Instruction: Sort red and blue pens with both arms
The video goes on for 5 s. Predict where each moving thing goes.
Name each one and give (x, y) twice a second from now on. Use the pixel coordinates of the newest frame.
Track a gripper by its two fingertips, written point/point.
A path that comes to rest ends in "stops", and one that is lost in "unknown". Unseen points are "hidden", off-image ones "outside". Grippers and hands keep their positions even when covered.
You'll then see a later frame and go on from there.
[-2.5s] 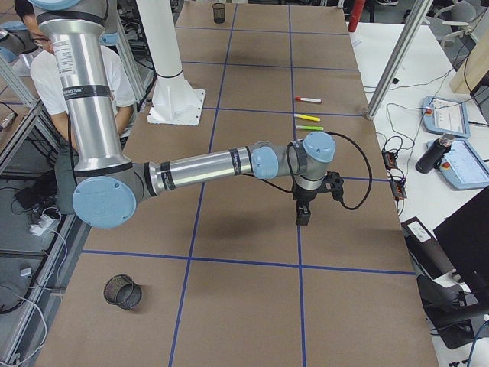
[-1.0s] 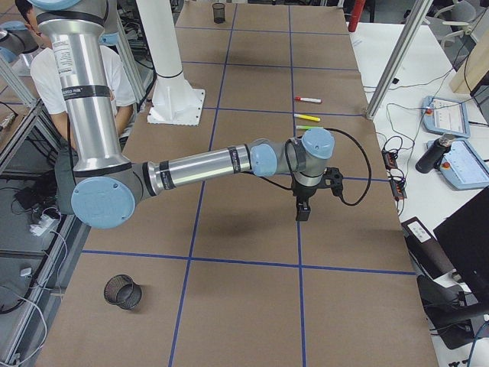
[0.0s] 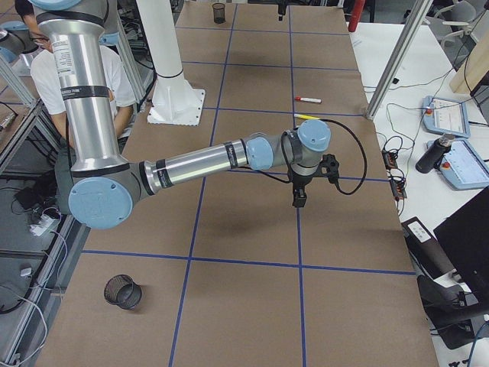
white pen with red cap: (308, 99) (308, 99) (308, 99) (308, 99) (308, 99) (308, 99) (308, 99) (308, 96) (309, 92) (310, 88) (307, 66)
robot's left gripper: (285, 19)/(282, 24) (291, 44)/(288, 50) (300, 69)/(296, 76) (306, 81)/(302, 89) (306, 87)/(303, 95) (305, 91)/(301, 98) (303, 94)/(300, 100) (302, 95)/(299, 101) (300, 97)/(300, 99) (303, 90)/(303, 91) (297, 64)/(297, 65)
robot's right gripper: (292, 181)/(295, 204) (292, 178)/(295, 201) (291, 177)/(295, 199) (291, 175)/(295, 198) (290, 175)/(295, 197) (290, 175)/(294, 197) (289, 176)/(293, 198) (288, 177)/(292, 199) (288, 177)/(292, 199) (289, 175)/(293, 197) (291, 167)/(294, 189)

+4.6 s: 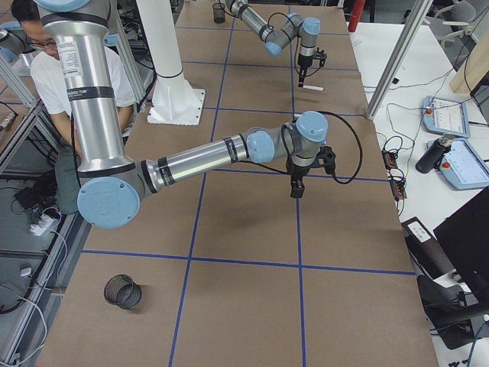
white pen with red cap: (310, 87) (305, 59) hidden hidden hidden hidden hidden hidden hidden hidden hidden
robot's left gripper: (303, 85)/(302, 86) (297, 57)/(297, 58) (297, 32)/(297, 34) (288, 8)/(288, 10) outside/(270, 0) outside outside outside outside stops
robot's right gripper: (290, 173)/(293, 195) (291, 166)/(294, 188) (291, 164)/(294, 185) (290, 165)/(293, 185) (288, 166)/(292, 186) (284, 166)/(289, 186) (283, 163)/(287, 183) (284, 155)/(286, 174) stops

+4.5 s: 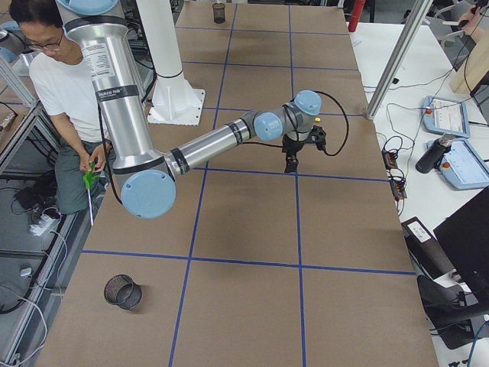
robot's left gripper: outside outside outside outside/(217, 0) outside/(218, 1) outside/(226, 1) outside outside outside/(292, 3) (300, 2)/(298, 6) (300, 1)/(299, 5)
robot's right gripper: (284, 153)/(287, 172) (284, 153)/(287, 172) (284, 152)/(287, 171) (284, 152)/(287, 171) (284, 152)/(287, 171) (285, 152)/(288, 170) (289, 145)/(293, 163) (299, 132)/(303, 148) (307, 131)/(310, 146) (301, 131)/(301, 145) (303, 133)/(303, 145)

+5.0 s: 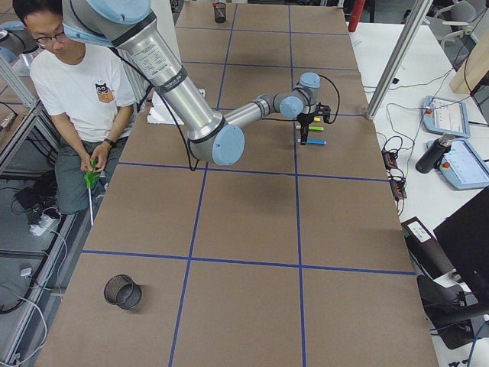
blue pen: (312, 141) (312, 141) (314, 146) (319, 160) (324, 174) (306, 211) (284, 251) (258, 284) (206, 288) (160, 289) (127, 283)
robot's right gripper: (303, 133)/(303, 145) (301, 136)/(301, 145) (300, 140)/(300, 143) (303, 142)/(303, 145) (309, 168)/(309, 171) (309, 209)/(309, 213) (284, 258)/(284, 262) (239, 280)/(239, 284) (185, 282)/(184, 287) (141, 281)/(139, 287) (117, 277)/(115, 283)

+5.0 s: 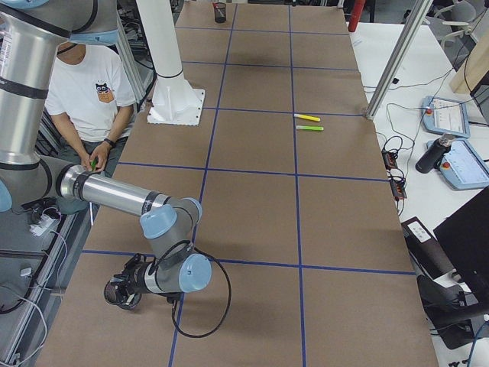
blue pen: (125, 282) (118, 282) (110, 283) (107, 284) (113, 286) (120, 289) stops
robot's left gripper: (296, 4)/(294, 8) (297, 3)/(295, 7) (297, 3)/(295, 7) (298, 3)/(296, 7) (298, 3)/(297, 6) (298, 3)/(297, 6) (298, 3)/(297, 6) (297, 3)/(296, 7) (294, 2)/(292, 6) (288, 0)/(287, 6) outside/(286, 6)
robot's right gripper: (115, 277)/(114, 283) (101, 273)/(99, 279) (95, 274)/(92, 280) (96, 277)/(93, 282) (100, 285)/(97, 290) (104, 282)/(99, 291) (125, 275)/(111, 301) (169, 278)/(162, 308) (213, 282)/(214, 313) (256, 258)/(259, 285) (280, 226)/(285, 251)

